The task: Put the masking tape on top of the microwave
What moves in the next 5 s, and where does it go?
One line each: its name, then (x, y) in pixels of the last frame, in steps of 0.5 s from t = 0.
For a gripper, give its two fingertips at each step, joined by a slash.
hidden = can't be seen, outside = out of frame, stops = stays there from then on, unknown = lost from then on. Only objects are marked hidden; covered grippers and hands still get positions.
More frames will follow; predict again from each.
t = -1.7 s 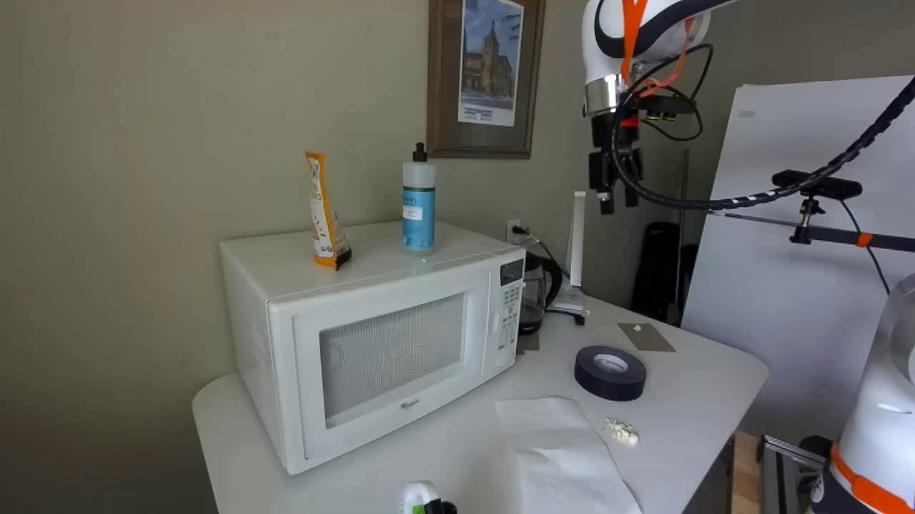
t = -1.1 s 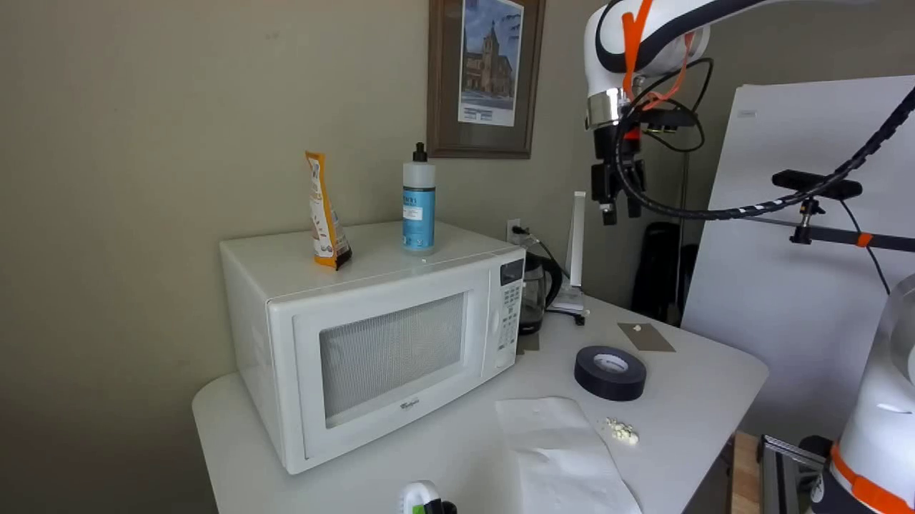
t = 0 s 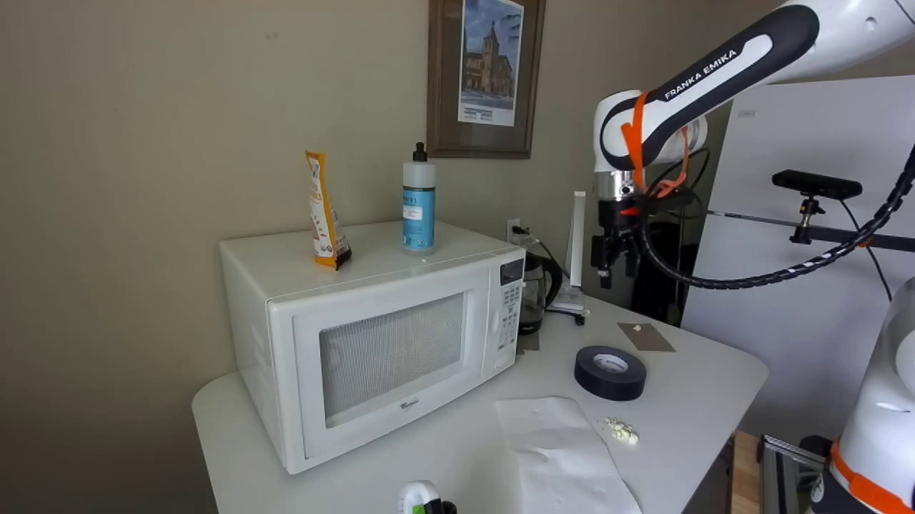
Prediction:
gripper: (632, 277)/(609, 289) (616, 335)/(591, 343) (614, 352)/(588, 360) (606, 349)/(584, 359) (610, 360)/(591, 369) (608, 372)/(589, 380) (601, 378)/(590, 383) (605, 371)/(597, 378) (610, 335)/(602, 348) (621, 343)/(609, 362) (618, 362)/(605, 377)

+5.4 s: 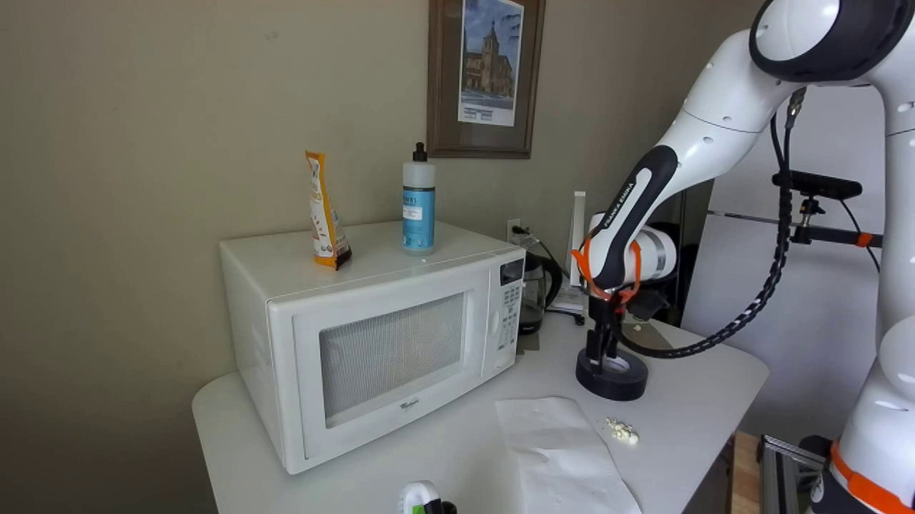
black tape roll: (612, 373) (612, 373) (609, 371) (606, 370) (619, 338) (630, 311) (637, 299) (633, 276) (604, 211) (560, 198) (512, 204)
gripper: (611, 358)/(598, 373) (606, 362)/(594, 379) (601, 377)/(593, 390) (602, 379)/(598, 389) (621, 349)/(623, 361) (638, 311)/(644, 322) (646, 297)/(653, 306) (639, 286)/(647, 295) (611, 216)/(619, 224) (561, 182)/(567, 188) (517, 211)/(522, 217)

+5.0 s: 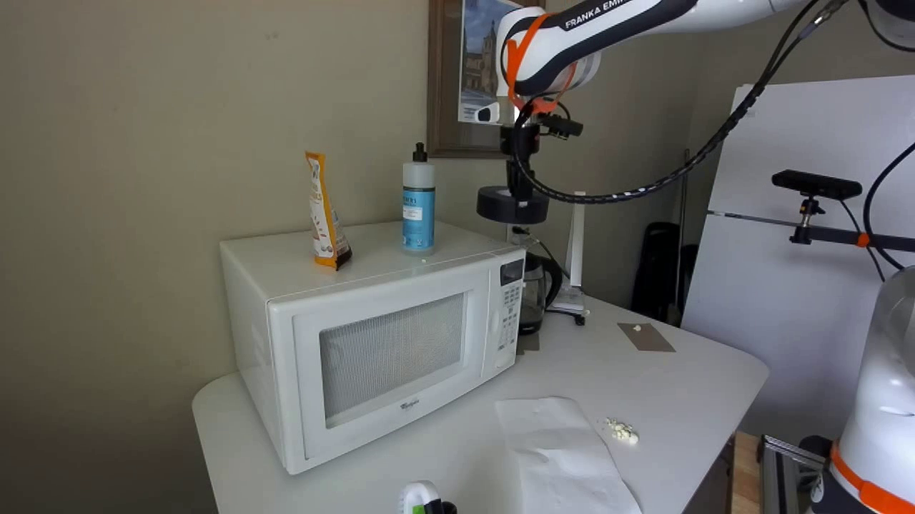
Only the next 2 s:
black tape roll: (512, 204) (485, 215) (474, 217) (470, 223) (466, 231)
gripper: (517, 211)/(522, 217) (489, 224)/(495, 232) (483, 222)/(490, 229) (475, 235)/(483, 241) (469, 220)/(480, 231)

